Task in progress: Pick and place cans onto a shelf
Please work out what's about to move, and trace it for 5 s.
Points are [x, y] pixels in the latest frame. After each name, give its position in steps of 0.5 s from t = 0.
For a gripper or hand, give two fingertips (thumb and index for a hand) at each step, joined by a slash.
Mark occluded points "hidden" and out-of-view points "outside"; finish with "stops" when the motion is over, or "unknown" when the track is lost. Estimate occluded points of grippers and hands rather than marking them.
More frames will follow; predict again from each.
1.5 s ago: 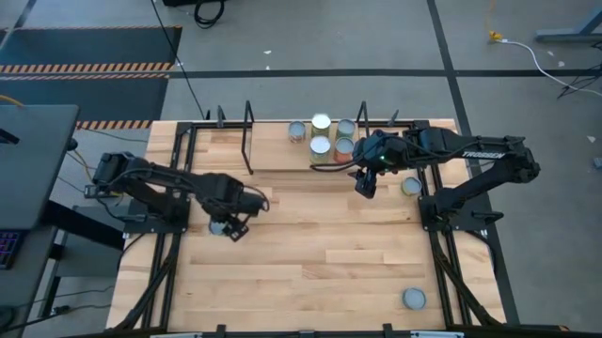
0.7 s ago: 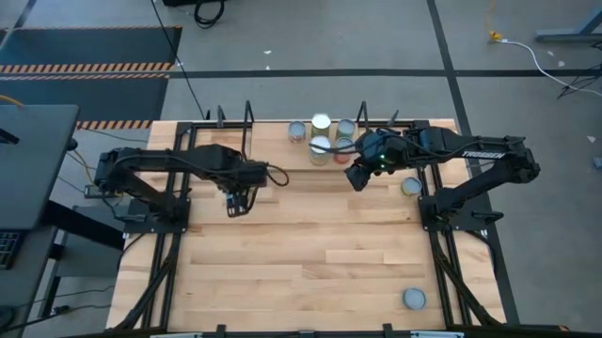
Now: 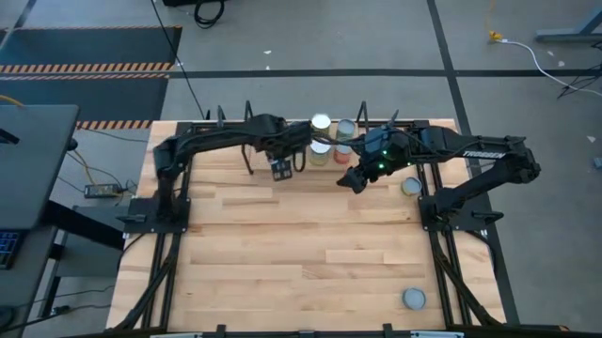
robot's left gripper: [278, 147]/[282, 163] [289, 143]/[295, 159] [290, 141]/[297, 158] [292, 144]/[297, 159] [291, 141]/[298, 160] [276, 139]/[283, 158] [275, 157]/[276, 157] [279, 156]/[279, 156] [283, 142]/[283, 143] [296, 123]/[296, 123] [309, 119]/[310, 119]
robot's right gripper: [337, 184]/[345, 177] [347, 194]/[350, 185] [347, 193]/[350, 183] [347, 193]/[350, 183] [347, 192]/[350, 183] [346, 190]/[350, 180] [345, 187]/[350, 178] [345, 185]/[349, 176] [344, 174]/[349, 165] [338, 166]/[342, 154] [354, 145]/[356, 129]

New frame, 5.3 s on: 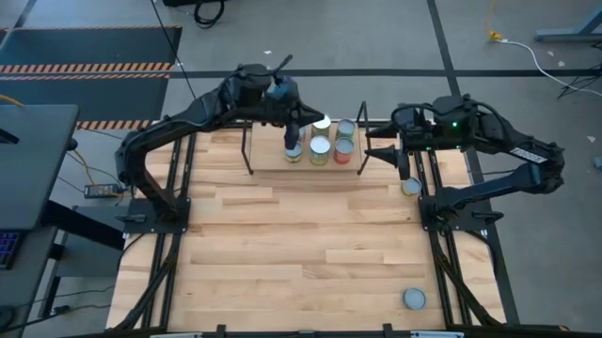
short can with teal label: [414, 299] [414, 299] [414, 299] hidden hidden hidden hidden [324, 241] hidden hidden hidden
robot's left gripper: [323, 117]/[323, 118] [300, 169]/[300, 170] [283, 223]/[283, 224] [275, 241]/[275, 242] [289, 225]/[289, 226] [265, 226]/[265, 227] [264, 213]/[264, 215] [279, 213]/[287, 233] [312, 223]/[322, 247] [315, 233]/[317, 255] [326, 232]/[327, 253]
robot's right gripper: [365, 152]/[366, 136] [348, 205]/[347, 187] [362, 275]/[362, 256] [412, 313]/[405, 284] [427, 309]/[423, 298] [403, 292]/[403, 292] [331, 252]/[331, 252] [359, 237]/[359, 236] [375, 227]/[375, 227] stops

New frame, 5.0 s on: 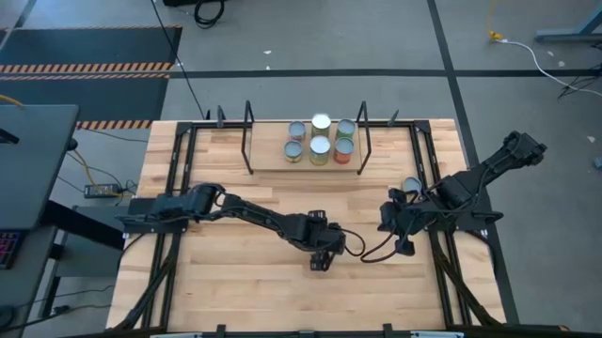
short can with teal label: hidden hidden hidden hidden hidden [282, 196] [277, 170] hidden hidden hidden hidden
robot's left gripper: [326, 232]/[327, 253] [331, 230]/[335, 252] [330, 225]/[337, 245] [334, 226]/[351, 238] [337, 230]/[344, 236] [282, 199]/[288, 205] [276, 163]/[277, 170] [259, 144]/[261, 150] [266, 159]/[267, 166] [261, 154]/[263, 167] [260, 155]/[264, 171]
robot's right gripper: [379, 230]/[379, 230] [379, 233]/[379, 233] [373, 235]/[373, 234] [373, 236]/[373, 236] [373, 236]/[373, 236] [372, 240]/[372, 239] [365, 239]/[365, 239] [361, 232]/[361, 232] [358, 225]/[358, 225] [354, 227]/[355, 226] [353, 229]/[355, 227]

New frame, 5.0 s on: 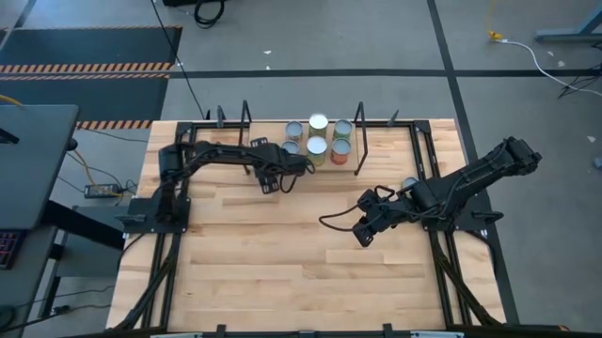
human hand: outside outside outside outside outside [239, 329]/[241, 311] [248, 328]/[248, 312] [261, 326]/[259, 312] [270, 326]/[266, 310] [270, 329]/[271, 312] [268, 331]/[270, 314]
robot's left gripper: [260, 155]/[264, 171] [253, 145]/[258, 162] [262, 153]/[266, 165] [273, 155]/[274, 155] [273, 156]/[273, 156] [272, 135]/[272, 135] [271, 128]/[271, 128] [281, 128]/[281, 133] [293, 126]/[291, 145] stops
robot's right gripper: [353, 229]/[355, 227] [352, 229]/[355, 227] [352, 225]/[354, 223] [347, 225]/[349, 222] [345, 223]/[347, 221] [341, 224]/[343, 222] [338, 212]/[340, 209] [335, 188]/[337, 185] [336, 181]/[338, 178] [343, 158]/[347, 152] [345, 148]/[348, 141]

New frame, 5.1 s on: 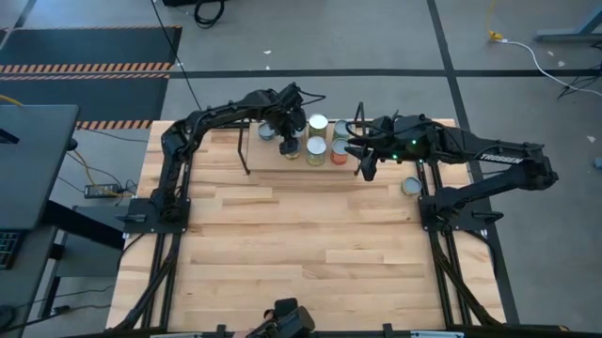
robot's left gripper: [295, 133]/[297, 147] [302, 120]/[306, 134] [302, 129]/[303, 130] [297, 129]/[297, 129] [294, 127]/[294, 127] [294, 116]/[294, 116] [297, 101]/[297, 101] [275, 116]/[275, 116] [275, 143]/[275, 144] [275, 141]/[275, 142] [273, 114]/[273, 114]
robot's right gripper: [345, 148]/[348, 141] [345, 147]/[349, 140] [350, 150]/[353, 145] [350, 149]/[352, 145] [349, 151]/[352, 146] [360, 161]/[363, 152] [395, 178]/[410, 162] [401, 170]/[425, 174] [405, 153]/[421, 169] [395, 164]/[403, 181] [400, 170]/[402, 174]

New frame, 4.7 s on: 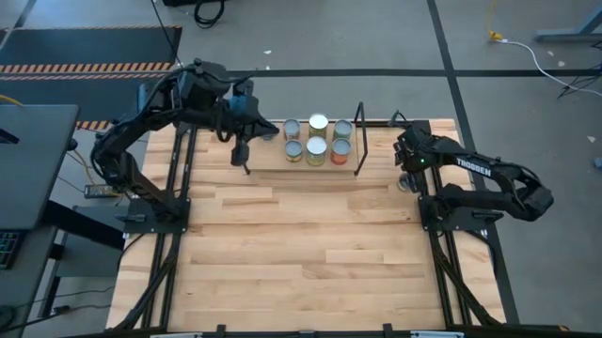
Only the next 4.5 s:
short can with yellow label: [407, 183] [408, 184] [403, 190] hidden hidden hidden [290, 225] hidden hidden hidden
robot's left gripper: [278, 132]/[278, 132] [263, 115]/[263, 116] [258, 125]/[258, 125] [261, 109]/[261, 109] [248, 99]/[248, 100] [243, 141]/[243, 142] [241, 153]/[240, 170] [288, 190]/[290, 216] [284, 219]/[283, 241] [291, 214]/[291, 235]
robot's right gripper: [396, 166]/[401, 179] [399, 173]/[399, 173] [396, 187]/[396, 187] [357, 221]/[357, 221] [298, 227]/[298, 227] [300, 232]/[298, 231] [328, 227]/[322, 217] [372, 217]/[369, 205] [390, 238]/[388, 226] [383, 230]/[383, 218]

